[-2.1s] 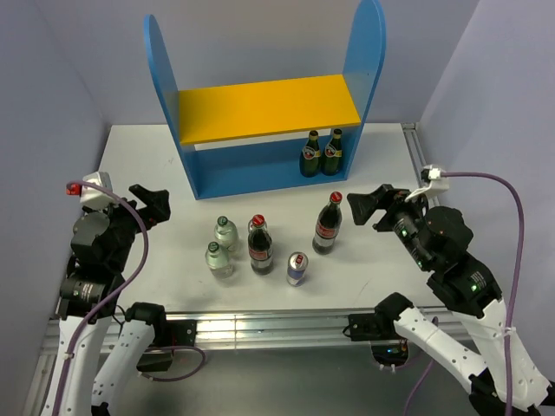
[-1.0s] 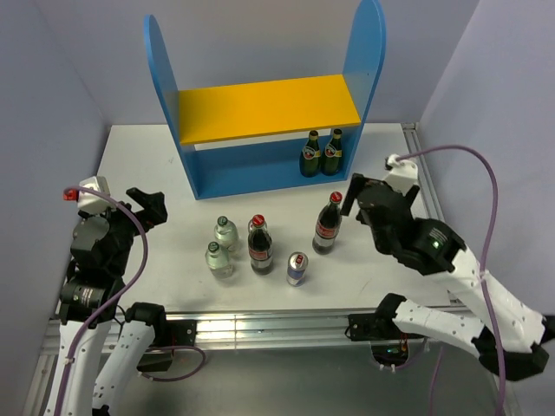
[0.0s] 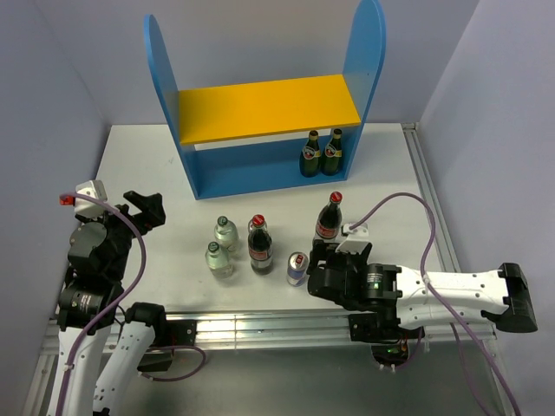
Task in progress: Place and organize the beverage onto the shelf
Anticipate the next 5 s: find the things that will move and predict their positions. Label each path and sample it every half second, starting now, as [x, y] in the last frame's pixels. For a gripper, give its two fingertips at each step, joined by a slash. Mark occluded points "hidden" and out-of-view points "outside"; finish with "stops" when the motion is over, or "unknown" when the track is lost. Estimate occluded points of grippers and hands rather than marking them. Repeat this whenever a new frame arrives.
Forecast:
Coca-Cola glass bottle: [328, 225] [328, 225] [328, 225] [328, 224] [328, 220] [327, 201] [337, 140] [340, 80] [334, 66] stops
robot's right gripper: [313, 251]/[344, 253] [316, 234]/[345, 239] [314, 221]/[343, 227] [312, 220]/[341, 225] [316, 215]/[338, 221] [316, 213]/[339, 217] [324, 141]/[351, 147] [328, 89]/[354, 95] [321, 70]/[346, 76] [324, 67]/[349, 73] [326, 65]/[353, 72]

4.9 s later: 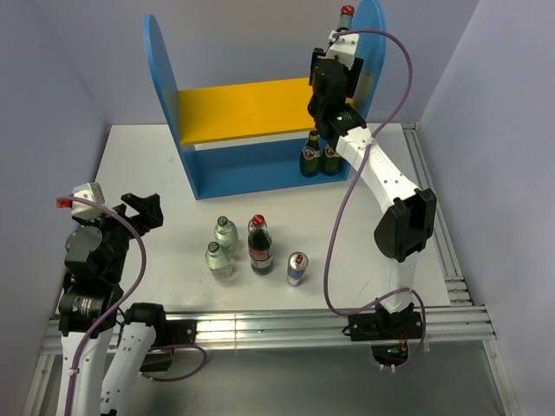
robot's right gripper: [327, 66]/[351, 72] [324, 69]/[356, 77] [323, 73]/[357, 81] [319, 98]/[354, 103] [290, 191]/[320, 184] [263, 261]/[286, 243] [251, 259]/[275, 242] [247, 254]/[273, 238] [243, 245]/[272, 231] [245, 238]/[266, 230] [254, 246]/[276, 235]

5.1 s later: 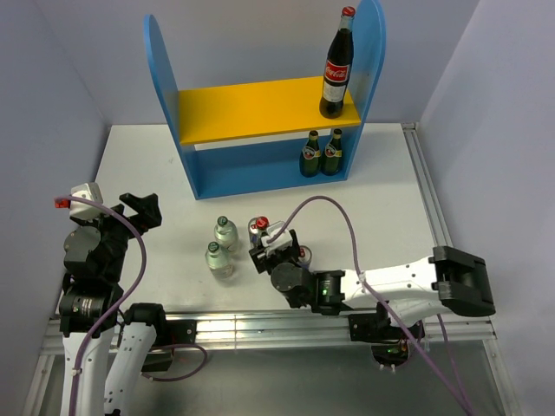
Coca-Cola glass bottle: [337, 66] [337, 66] [337, 66] [340, 66] [344, 65] [347, 64] stops
Coca-Cola glass bottle: [264, 247] [280, 160] [286, 100] [299, 74] [311, 69] [316, 68] stops
robot's left gripper: [123, 205]/[154, 194] [122, 205]/[153, 194] [125, 204]/[157, 194] [125, 204]/[157, 194] [126, 204]/[158, 194] [126, 204]/[158, 194] [126, 204]/[158, 194] [125, 204]/[157, 194] [125, 204]/[157, 194] [125, 204]/[157, 194] [142, 173]/[175, 162]
robot's right gripper: [255, 242]/[277, 231] [264, 150]/[293, 146] [278, 83]/[306, 82] [293, 66]/[318, 65] [302, 60]/[328, 60] [305, 57]/[331, 59] [303, 49]/[337, 53] [301, 59]/[336, 63] [304, 66]/[340, 70] [302, 111]/[341, 118] [299, 200]/[334, 202]

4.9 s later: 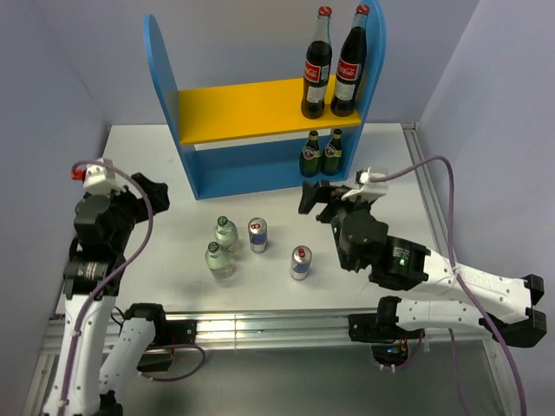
robot's left gripper: [135, 195]/[166, 184] [181, 197]/[214, 189] [220, 261]/[254, 256] [196, 274]/[229, 272] [206, 273]/[234, 267] [209, 259]/[237, 254] [212, 252]/[234, 248] [214, 256]/[236, 253] [215, 205]/[241, 202] [194, 129]/[221, 124] [199, 120]/[224, 117]
robot's right gripper: [304, 182]/[339, 186] [300, 230]/[334, 230] [319, 237]/[351, 238] [325, 240]/[356, 241] [318, 241]/[350, 242] [316, 245]/[347, 244] [318, 245]/[349, 245] [318, 245]/[349, 245] [320, 244]/[350, 244] [323, 242]/[353, 243] [324, 242]/[354, 243]

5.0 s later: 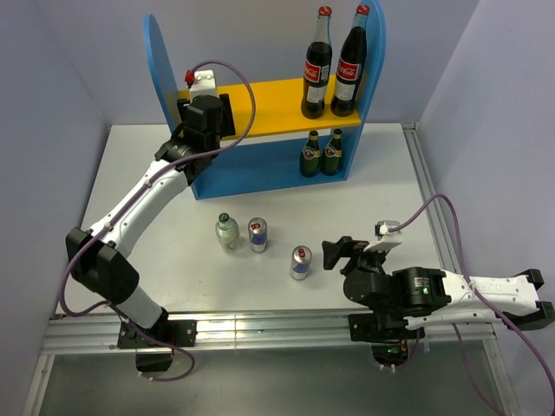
robot's left gripper: [199, 119]/[224, 116] [187, 112]/[211, 108] [186, 108]/[218, 102] [186, 110]/[219, 105] [173, 116]/[208, 108] [158, 137]/[195, 128] [206, 228]/[238, 228] [222, 255]/[252, 256] [214, 248]/[243, 244] [211, 237]/[240, 233] [217, 233]/[238, 231]

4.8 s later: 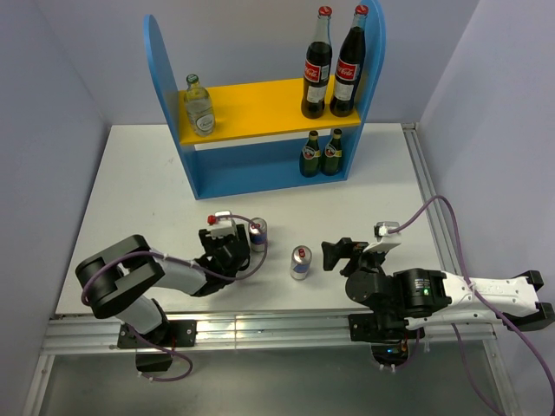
clear bottle with green cap: [199, 106] [199, 106] [199, 106] [199, 106] [197, 105] [189, 103] [185, 102] stops
clear bottle with green cap: [227, 231] hidden hidden hidden hidden hidden hidden hidden hidden [224, 98] [224, 98]
robot's left gripper: [216, 235]/[240, 232] [214, 230]/[236, 229] [226, 172]/[251, 170] [235, 123]/[261, 122] [228, 115]/[252, 115] [212, 111]/[236, 109] [211, 110]/[235, 108] [211, 106]/[242, 103] [211, 115]/[243, 112] [213, 146]/[248, 143] [232, 242]/[264, 246]

